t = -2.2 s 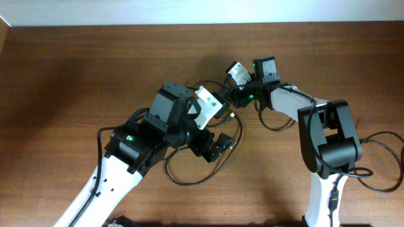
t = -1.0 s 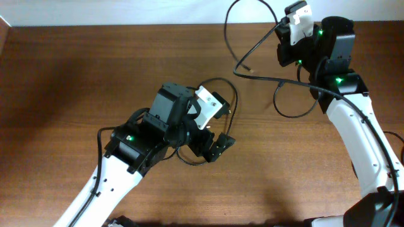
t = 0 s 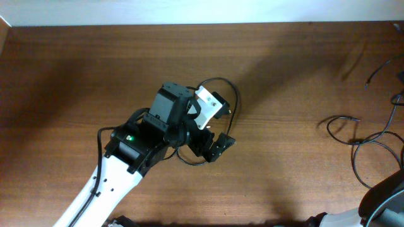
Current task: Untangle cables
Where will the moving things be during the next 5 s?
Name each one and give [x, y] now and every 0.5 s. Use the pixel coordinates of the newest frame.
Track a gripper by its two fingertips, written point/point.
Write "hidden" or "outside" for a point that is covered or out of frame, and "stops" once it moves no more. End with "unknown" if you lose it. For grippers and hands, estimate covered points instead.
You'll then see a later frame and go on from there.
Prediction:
black cable with dark plug: [372, 112] [372, 103] [363, 120] [359, 127] stops
robot's right gripper: outside outside outside [366, 68]/[385, 88] [283, 86]/[306, 96] [229, 108]/[251, 115] [216, 116]/[241, 122] [216, 119]/[235, 122] [224, 122]/[228, 123] [226, 122]/[226, 122] [227, 122]/[227, 122]

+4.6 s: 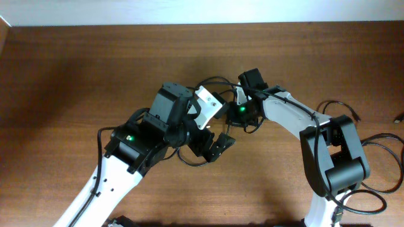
black cable with gold plug: [208, 123] [208, 123] [245, 102] [316, 87] [363, 99] stops
robot's right gripper: [227, 122]/[227, 122] [227, 122]/[227, 123] [254, 101]/[254, 101] [353, 93]/[353, 93] [389, 104]/[389, 117] [401, 80]/outside [335, 59]/[360, 68] stops

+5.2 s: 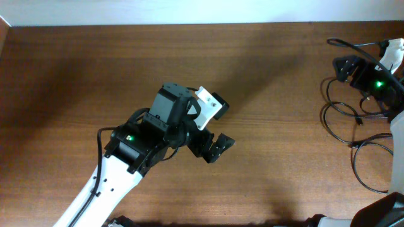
robot's left gripper: [210, 118]/[234, 142] [196, 131]/[220, 153] [184, 147]/[207, 171] [174, 151]/[198, 173] [165, 149]/[191, 169] [152, 135]/[182, 153] [132, 135]/[164, 144] [127, 136]/[160, 142] [123, 137]/[155, 139] stops

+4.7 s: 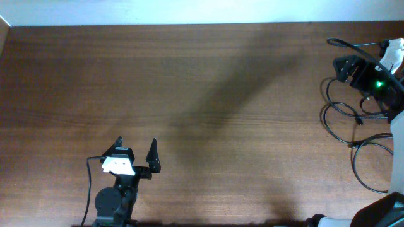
robot's right gripper: [334, 61]/[359, 71] [334, 61]/[358, 71] [331, 64]/[358, 74] [312, 68]/[344, 70] [302, 90]/[335, 87] [298, 114]/[333, 109] [299, 117]/[335, 111] [293, 129]/[329, 122] [289, 137]/[323, 129] [287, 141]/[321, 132] [287, 141]/[321, 132]

